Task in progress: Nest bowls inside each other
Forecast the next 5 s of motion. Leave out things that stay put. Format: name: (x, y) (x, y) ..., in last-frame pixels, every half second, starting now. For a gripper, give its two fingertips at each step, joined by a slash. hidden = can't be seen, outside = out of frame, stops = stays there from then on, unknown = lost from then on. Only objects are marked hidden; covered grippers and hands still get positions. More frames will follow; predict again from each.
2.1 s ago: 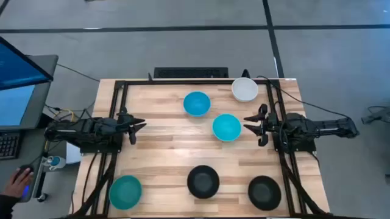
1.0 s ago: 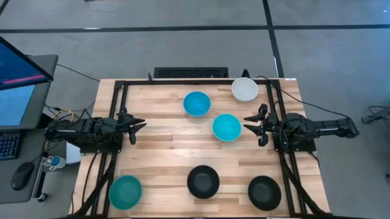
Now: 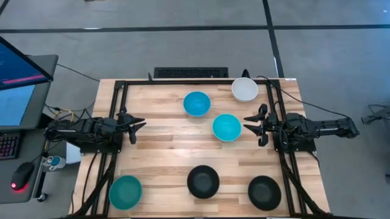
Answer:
robot's left gripper: (145, 120)/(146, 123) (146, 116)/(147, 118) (149, 110)/(150, 113) (161, 91)/(163, 94) (171, 86)/(173, 89) (179, 90)/(179, 94) (179, 87)/(179, 91) (181, 84)/(181, 88) (181, 88)/(181, 92) (181, 86)/(181, 90) (182, 83)/(182, 87)
robot's right gripper: (243, 125)/(244, 119) (243, 125)/(244, 119) (244, 125)/(244, 118) (260, 111)/(261, 104) (263, 92)/(267, 86) (259, 96)/(263, 91) (264, 102)/(267, 96) (250, 101)/(252, 95) (249, 100)/(251, 94) (245, 103)/(246, 98) (239, 104)/(240, 99)

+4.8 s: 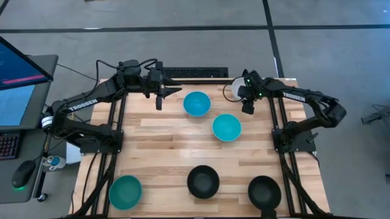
white bowl: (244, 89) (243, 94) (241, 99) (232, 112) (224, 121) (222, 125) stops
robot's left gripper: (182, 84)/(182, 88) (182, 83)/(182, 87) (181, 83)/(182, 87) (181, 82)/(182, 86) (181, 82)/(182, 86) (181, 84)/(182, 87) (182, 84)/(182, 88) (182, 84)/(182, 88) (179, 90)/(179, 94) (186, 107)/(185, 110) (190, 106)/(189, 109)
robot's right gripper: (241, 102)/(242, 97) (238, 99)/(238, 99) (236, 111)/(236, 111) (228, 126)/(228, 126) (220, 138)/(220, 137) (220, 142)/(220, 140) (220, 140)/(220, 137) (218, 140)/(219, 136) (214, 128)/(214, 125) (218, 112)/(220, 109) (221, 110)/(222, 107)

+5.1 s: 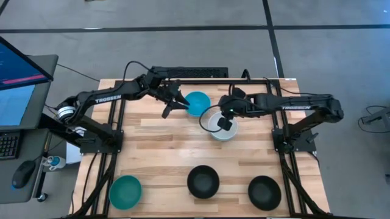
blue bowl: (197, 104) (197, 104) (197, 104) (197, 104) (197, 104) (196, 104) (193, 103) (197, 96) stops
robot's left gripper: (190, 105)/(189, 108) (190, 104)/(189, 108) (188, 104)/(187, 107) (191, 107)/(191, 110) (189, 112)/(189, 115) (188, 110)/(188, 113) (188, 114)/(187, 117) (195, 105)/(195, 105) (195, 108)/(195, 108) (196, 102)/(195, 105) (197, 104)/(196, 108)
robot's right gripper: (220, 110)/(222, 106) (217, 107)/(218, 104) (212, 107)/(213, 104) (202, 106)/(203, 102) (203, 102)/(205, 99) (204, 104)/(205, 101) (203, 105)/(205, 101) (204, 104)/(206, 100) (213, 99)/(214, 95) (217, 99)/(218, 95) (217, 100)/(219, 96)

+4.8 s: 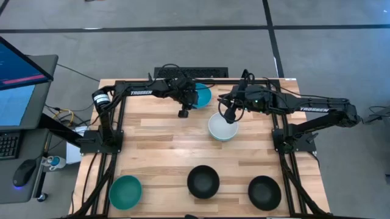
blue bowl: (198, 96) (198, 96) (198, 95) (204, 96) (215, 101) (223, 108) (224, 119) (224, 124) (222, 122) (222, 120) (222, 118)
robot's left gripper: (197, 104)/(196, 108) (197, 105)/(196, 108) (197, 106)/(196, 106) (201, 107)/(201, 107) (211, 115)/(211, 115) (217, 124)/(217, 124) (220, 133)/(220, 133) (221, 137)/(221, 137) (221, 134)/(221, 134) (221, 130)/(221, 132) (226, 129)/(225, 133)
robot's right gripper: (217, 100)/(219, 96) (217, 100)/(219, 96) (218, 100)/(219, 97) (221, 99)/(222, 96) (241, 104)/(243, 101) (252, 118)/(253, 114) (261, 124)/(261, 120) (258, 125)/(258, 122) (255, 127)/(255, 123) stops

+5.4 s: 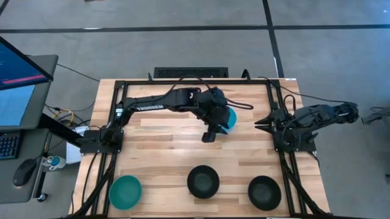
robot's left gripper: (228, 129)/(227, 133) (213, 127)/(212, 131) (214, 138)/(213, 141) (198, 137)/(196, 140) (172, 116)/(171, 120) (172, 124)/(171, 127) (174, 135)/(173, 137) stops
robot's right gripper: (254, 127)/(254, 123) (243, 140)/(242, 136) (231, 152)/(230, 148) (225, 153)/(225, 149) (222, 153)/(222, 149) (221, 151)/(221, 147) (216, 162)/(216, 159) (211, 167)/(211, 162) (209, 172)/(209, 167) stops

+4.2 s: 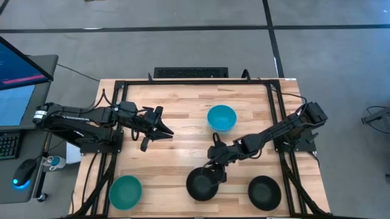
white bowl: (222, 120) (222, 120) (222, 120) (222, 120) (222, 120) (222, 120) (222, 120) (222, 120) (221, 124) (218, 129) (218, 132)
turquoise bowl: (222, 121) (222, 121) (222, 121) (222, 121) (222, 121) (222, 121) (222, 121) (222, 121) (221, 125) (218, 130) (218, 134)
blue bowl: (222, 118) (222, 118) (222, 118) (222, 118) (222, 118) (222, 118) (222, 118) (222, 118) (221, 122) (218, 127) (218, 130)
black bowl: (202, 184) (205, 183) (207, 183) (208, 182) (217, 162) (222, 145) (226, 130) (226, 119) (223, 120) (219, 125) (218, 127)
robot's left gripper: (174, 134)/(173, 137) (174, 134)/(173, 137) (174, 134)/(173, 137) (174, 134)/(173, 136) (174, 132)/(174, 135) (174, 133)/(173, 136) (177, 122)/(177, 124) (190, 108)/(190, 111) (193, 106)/(193, 109) (191, 109)/(191, 112) (191, 112)/(191, 115)
robot's right gripper: (208, 169)/(208, 165) (209, 173)/(209, 169) (207, 173)/(208, 169) (206, 170)/(206, 170) (222, 145)/(222, 145) (228, 129)/(228, 129) (231, 117)/(231, 117) (233, 106)/(233, 106) (230, 109)/(230, 109) (225, 114)/(226, 113) (224, 118)/(225, 116)

